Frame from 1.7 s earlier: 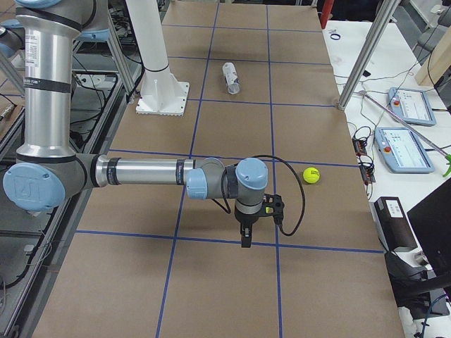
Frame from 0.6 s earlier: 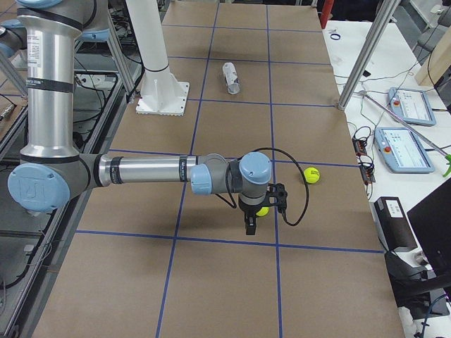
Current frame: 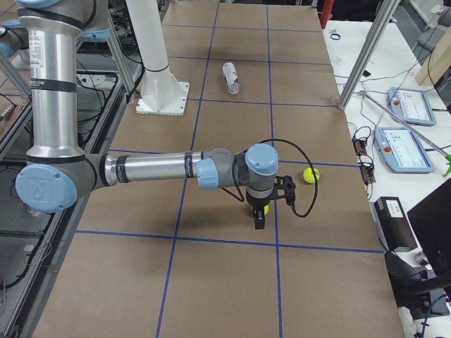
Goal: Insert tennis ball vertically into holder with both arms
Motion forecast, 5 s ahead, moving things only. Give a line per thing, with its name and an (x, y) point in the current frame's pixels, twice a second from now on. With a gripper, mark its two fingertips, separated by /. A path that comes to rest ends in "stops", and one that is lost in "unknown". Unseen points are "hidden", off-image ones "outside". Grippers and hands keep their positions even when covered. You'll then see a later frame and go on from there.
robot's left gripper: outside outside outside (280, 12)/(268, 17) (273, 31)/(261, 33) (261, 48)/(248, 48) (256, 58)/(242, 58) (251, 69)/(236, 70) (244, 77)/(229, 79) (240, 82)/(225, 83) (240, 84)/(225, 86)
robot's right gripper: (256, 201)/(259, 225) (263, 196)/(266, 219) stops

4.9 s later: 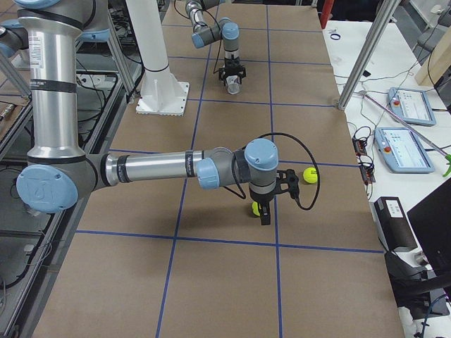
clear tennis ball can: (231, 77) (231, 78) (230, 79) (232, 77) (235, 73) (238, 70) (243, 68) (249, 68) (255, 67) (258, 69) (260, 75)
robot's left gripper: (240, 84)/(225, 86) (238, 87)/(224, 88) (238, 88)/(223, 90) (237, 89)/(223, 90) (236, 89)/(224, 90) (242, 83)/(230, 85) (252, 69)/(238, 71) (254, 60)/(239, 60) (262, 58)/(247, 59) (274, 56)/(261, 59) (269, 66)/(258, 68)

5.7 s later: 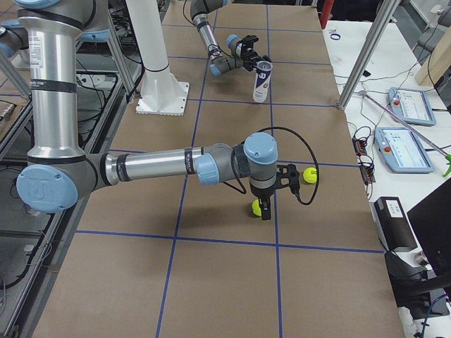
yellow tennis ball: (260, 208) (260, 208) (260, 208) (260, 208) (260, 208) (260, 208) (260, 208) (260, 208) (261, 208) (270, 189) (273, 155)
robot's right gripper: (262, 193)/(266, 216) (262, 193)/(265, 217) (262, 193)/(265, 217) (263, 192)/(265, 215) (264, 185)/(266, 207) (265, 196)/(267, 216) (263, 197)/(265, 216) (260, 198)/(263, 216) (259, 204)/(261, 218) (267, 190)/(269, 202) (279, 147)/(280, 160)

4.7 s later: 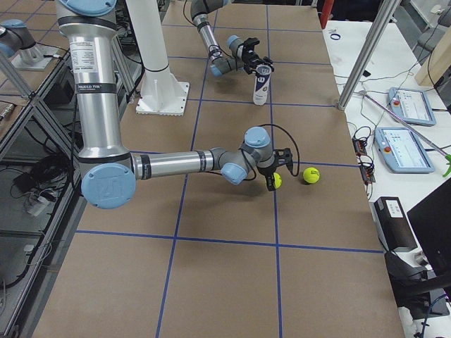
yellow tennis ball: (273, 181) (273, 142) (273, 103) (271, 72) (267, 58) (266, 60) (263, 69) (259, 82) (256, 94) stops
robot's right gripper: (272, 177)/(274, 190) (280, 133)/(280, 146) (277, 95)/(275, 107) (270, 67)/(266, 76) (269, 56)/(265, 64) (267, 59)/(262, 67) (266, 60)/(261, 70) (266, 60)/(259, 70) (264, 64)/(259, 75) (270, 65)/(265, 77) (279, 76)/(277, 89)

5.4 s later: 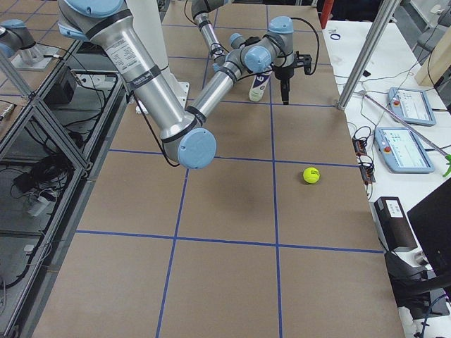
yellow tennis ball: (311, 175) (311, 175) (311, 175) (311, 175) (311, 175) (311, 175) (311, 175) (311, 175) (311, 173) (311, 147) (312, 121)
robot's left gripper: (274, 70)/(260, 76) (272, 70)/(259, 76) (270, 71)/(256, 76) (266, 72)/(251, 77) stops
robot's right gripper: (286, 91)/(286, 105) (293, 104)/(295, 119) (295, 114)/(298, 129) (304, 132)/(308, 148) (313, 152)/(318, 169) (312, 159)/(316, 176) (308, 162)/(313, 179) (311, 165)/(315, 181) (307, 173)/(311, 185) (312, 163)/(315, 173) (312, 123)/(314, 134)

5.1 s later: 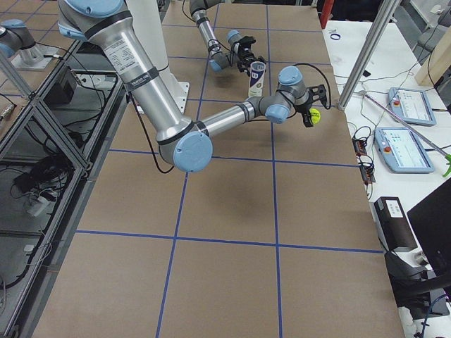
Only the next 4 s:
yellow tennis ball: (312, 116) (291, 89) (270, 62) (265, 70) (261, 78) (256, 85) (255, 86) (255, 86) hidden
robot's left gripper: (265, 72)/(251, 76) (265, 72)/(250, 76) (265, 73)/(250, 77) (265, 73)/(250, 77) (265, 73)/(250, 77) (264, 73)/(250, 77) (264, 73)/(250, 77) (265, 69)/(251, 73) (267, 63)/(252, 67)
robot's right gripper: (309, 116)/(311, 127) (286, 81)/(289, 92) (267, 62)/(269, 72) (255, 56)/(257, 64) (252, 55)/(254, 63) (252, 51)/(255, 62) (253, 51)/(257, 61) (271, 54)/(274, 67) (291, 89)/(299, 102)

